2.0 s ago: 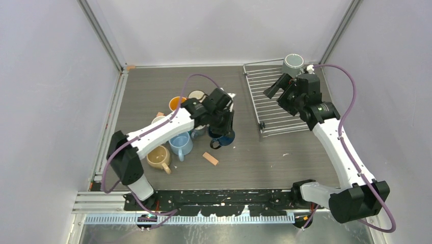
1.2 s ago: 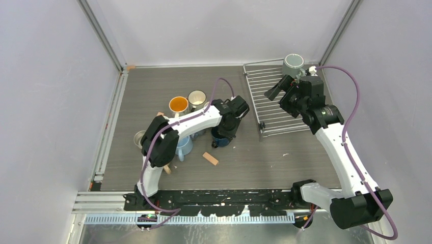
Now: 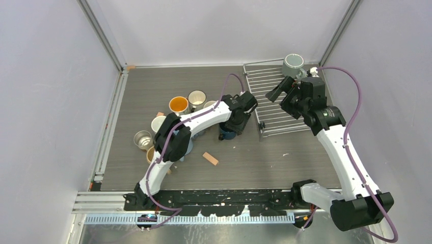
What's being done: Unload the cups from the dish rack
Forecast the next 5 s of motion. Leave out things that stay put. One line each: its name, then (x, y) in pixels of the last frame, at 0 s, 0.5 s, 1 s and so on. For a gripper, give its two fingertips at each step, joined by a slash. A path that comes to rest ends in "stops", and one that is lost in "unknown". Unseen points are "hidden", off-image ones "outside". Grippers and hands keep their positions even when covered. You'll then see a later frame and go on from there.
robot's left gripper: (233, 131)/(239, 134) (230, 119)/(245, 125) (215, 119)/(235, 127) (204, 124)/(222, 132) (201, 128)/(219, 135) stops
robot's right gripper: (268, 95)/(284, 107) (269, 93)/(285, 105) (271, 94)/(288, 106) (270, 87)/(287, 99) (282, 68)/(298, 80) (300, 58)/(313, 70) (299, 55)/(309, 68) (296, 55)/(306, 67) (294, 57)/(304, 69) (281, 60)/(293, 71) (279, 72)/(293, 81)

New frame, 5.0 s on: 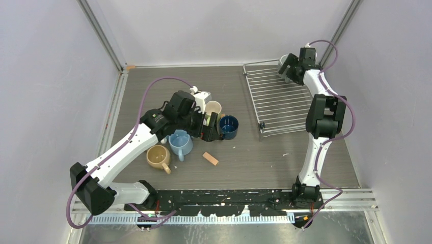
gray-green mug: (288, 67) (288, 67) (288, 67) (288, 67) (285, 65) (281, 63) (269, 70) (251, 85) (243, 83) (237, 79) (233, 77)
robot's left gripper: (201, 130)/(218, 137) (201, 130)/(218, 136) (201, 129)/(218, 136) (200, 129)/(217, 135) (200, 127)/(218, 131) (203, 124)/(220, 125) (210, 112)/(224, 106) (219, 97)/(227, 84) (225, 93)/(227, 77) (228, 82)/(225, 69) (227, 74)/(225, 68)
robot's right gripper: (280, 73)/(294, 81) (280, 77)/(291, 80) (283, 79)/(290, 81) (284, 79)/(287, 80) (277, 79)/(281, 80) (279, 72)/(283, 73) (270, 82)/(274, 84) (251, 96)/(254, 98) (242, 94)/(244, 96) (236, 91)/(238, 93) (232, 88)/(233, 90)

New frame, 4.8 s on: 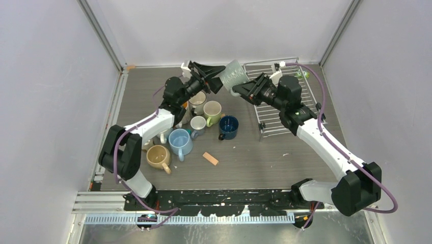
gray-green mug: (234, 77) (232, 77) (232, 83) (229, 96) (228, 129) (230, 147) (233, 158) (230, 156) (216, 155) (210, 154) (205, 152)
small wooden block: (211, 158) (211, 158) (211, 158) (211, 158) (211, 158) (211, 158) (211, 158) (210, 158) (202, 160) (197, 160) (192, 160)
robot's left gripper: (228, 76)/(224, 66) (226, 69)/(226, 68) (228, 74)/(228, 72) (229, 86)/(229, 85) (231, 124)/(232, 124) (241, 153)/(242, 153) (241, 157)/(243, 158) (237, 155)/(239, 155) (224, 155)/(225, 156) (214, 152)/(215, 152) (211, 150)/(215, 151)
robot's right gripper: (234, 88)/(235, 90) (230, 87)/(232, 90) (232, 85)/(242, 94) (253, 88)/(269, 97) (259, 90)/(277, 99) (260, 89)/(278, 98) (262, 88)/(280, 97) (262, 89)/(280, 97) (261, 90)/(279, 99) stops

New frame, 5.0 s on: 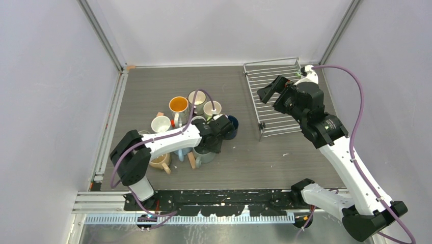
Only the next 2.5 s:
robot's left gripper: (211, 149)/(216, 150) (208, 143)/(222, 146) (200, 126)/(221, 129) (199, 113)/(218, 114) stops

